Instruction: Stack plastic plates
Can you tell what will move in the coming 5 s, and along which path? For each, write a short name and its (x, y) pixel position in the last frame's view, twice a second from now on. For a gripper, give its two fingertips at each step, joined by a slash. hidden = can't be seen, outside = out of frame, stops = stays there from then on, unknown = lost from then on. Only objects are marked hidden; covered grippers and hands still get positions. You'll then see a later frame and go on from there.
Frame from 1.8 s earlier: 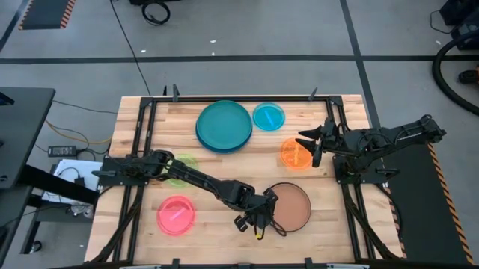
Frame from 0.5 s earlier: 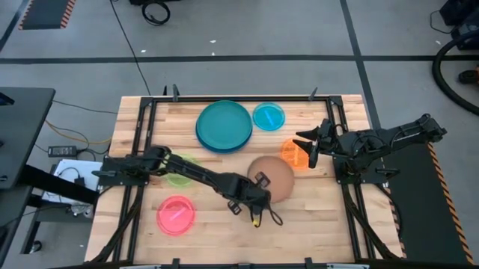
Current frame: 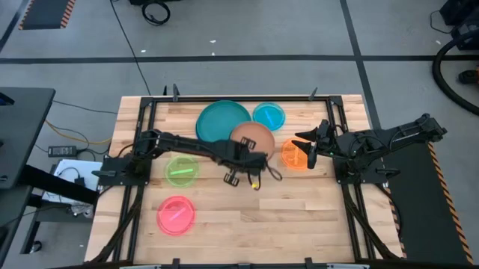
brown plate: (252, 142) (243, 123) (229, 122) (224, 122) stops
robot's left gripper: (245, 161)/(244, 162) (240, 141)/(239, 142) (228, 137)/(228, 138) (228, 136)/(228, 142) (235, 151)/(235, 158) (228, 177)/(229, 184) (216, 201)/(220, 208) (210, 225)/(214, 230) (196, 228)/(200, 231) (186, 226)/(191, 229) (185, 226)/(187, 228)
robot's right gripper: (292, 141)/(295, 135) (291, 142)/(294, 136) (291, 143)/(294, 137) (291, 142)/(293, 136) (290, 142)/(293, 135) (288, 134)/(290, 126) (285, 128)/(288, 120) (274, 139)/(276, 131) (268, 150)/(270, 142) (267, 154)/(268, 146) (267, 154)/(268, 146)

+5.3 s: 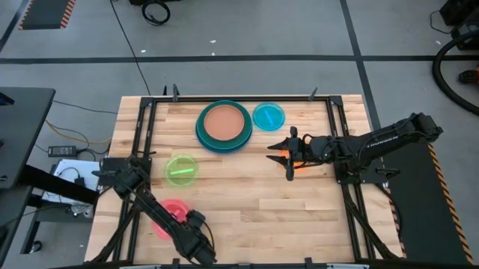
pink translucent plate: (171, 219) (186, 214) (225, 199) (236, 169) (231, 137) (225, 122) stops
robot's left gripper: (184, 230)/(184, 230) (197, 229)/(197, 229) (222, 217)/(222, 217) (231, 184)/(231, 184) (225, 150)/(225, 150) (223, 135)/(223, 135) (222, 134)/(222, 138) (210, 140)/(214, 146) (208, 154)/(212, 160) (197, 165)/(201, 170) (195, 169)/(199, 173)
robot's right gripper: (267, 156)/(268, 148) (267, 157)/(267, 150) (271, 167)/(271, 160) (277, 152)/(278, 144) (284, 123)/(287, 115) (283, 112)/(287, 105) (284, 110)/(288, 102) (283, 110)/(286, 103) (283, 110)/(286, 102) (282, 115)/(284, 108) (281, 116)/(284, 108)

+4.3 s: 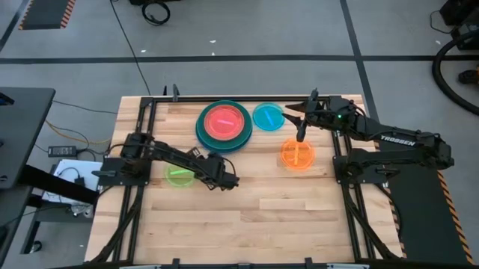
green translucent plate: (181, 170) (181, 170) (181, 170) (181, 164) (195, 142) (210, 125) (222, 122) stops
robot's left gripper: (199, 162)/(202, 167) (196, 166)/(200, 171) (194, 169)/(198, 174) (195, 172)/(195, 172) (194, 159)/(194, 159) (210, 140)/(210, 140) (221, 137)/(221, 137) (225, 132)/(225, 137) (221, 130)/(221, 136) (216, 119)/(216, 125) (220, 121)/(220, 127)
robot's right gripper: (282, 114)/(285, 107) (281, 116)/(284, 108) (281, 116)/(284, 108) (281, 116)/(284, 109) (281, 116)/(284, 109) (282, 120)/(284, 113) (283, 131)/(285, 124) (286, 138)/(288, 132) stops

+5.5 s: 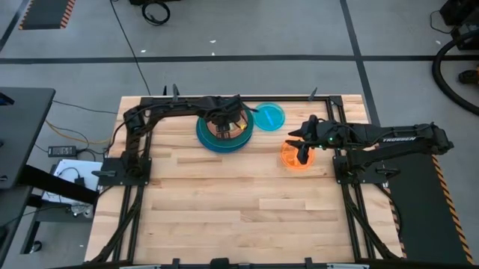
orange translucent plate: (297, 154) (297, 154) (297, 154) (297, 154) (297, 154) (297, 154) (297, 154) (297, 154) (294, 153) (291, 152) (277, 148)
robot's left gripper: (224, 120)/(225, 126) (252, 127)/(252, 134) (263, 130)/(263, 137) (272, 143)/(271, 149) (262, 157)/(260, 164) (251, 159)/(250, 166) (237, 160)/(237, 167) (220, 158)/(222, 165) (215, 155)/(218, 161) (216, 155)/(218, 162) (218, 160)/(220, 167)
robot's right gripper: (285, 141)/(288, 134) (287, 136)/(290, 129) (288, 135)/(291, 129) (289, 132)/(292, 126) (289, 148)/(293, 142) (286, 153)/(289, 147) (279, 161)/(281, 154) (283, 172)/(285, 165) (295, 174)/(297, 168) (295, 171)/(295, 171) (278, 162)/(278, 162)

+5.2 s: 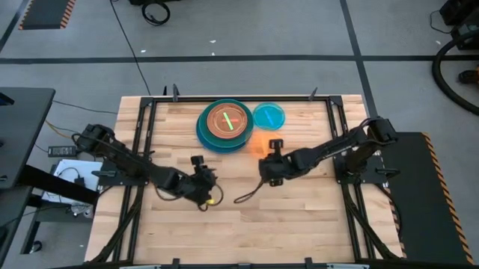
orange translucent plate: (264, 144) (245, 129) (232, 120) (226, 120) stops
robot's left gripper: (216, 168)/(218, 175) (208, 168)/(210, 175) (203, 157)/(205, 164) (204, 156)/(207, 163) (204, 156)/(207, 162) (204, 157)/(207, 162) (204, 154)/(207, 160) stops
robot's right gripper: (266, 159)/(266, 159) (250, 144)/(250, 144) (241, 135)/(241, 135) (233, 135)/(233, 135) (233, 133)/(233, 132) (239, 131)/(237, 125) (248, 126)/(247, 120) (259, 126)/(259, 120) (259, 129)/(260, 123) (264, 133)/(265, 128) (268, 128)/(268, 128)

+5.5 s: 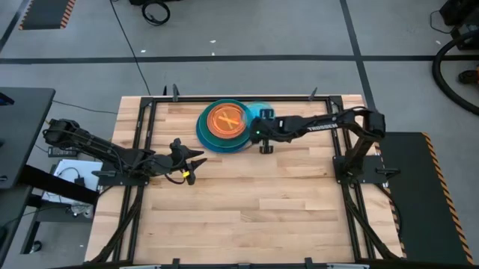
small blue translucent plate: (257, 115) (235, 121) (228, 120) stops
robot's left gripper: (204, 152)/(207, 158) (205, 151)/(208, 157) (205, 150)/(208, 156) (205, 151)/(208, 157) (205, 151)/(208, 157) (205, 151)/(208, 157) (199, 147)/(202, 154) (194, 144)/(197, 150) (187, 142)/(189, 149) stops
robot's right gripper: (258, 130)/(258, 130) (240, 136)/(240, 135) (232, 132)/(232, 132) (232, 135)/(231, 129) (229, 130)/(229, 124) (239, 126)/(240, 120) (249, 124)/(250, 119) (268, 125)/(270, 121) (289, 125)/(290, 122) (298, 125)/(299, 123) (298, 127)/(300, 124)

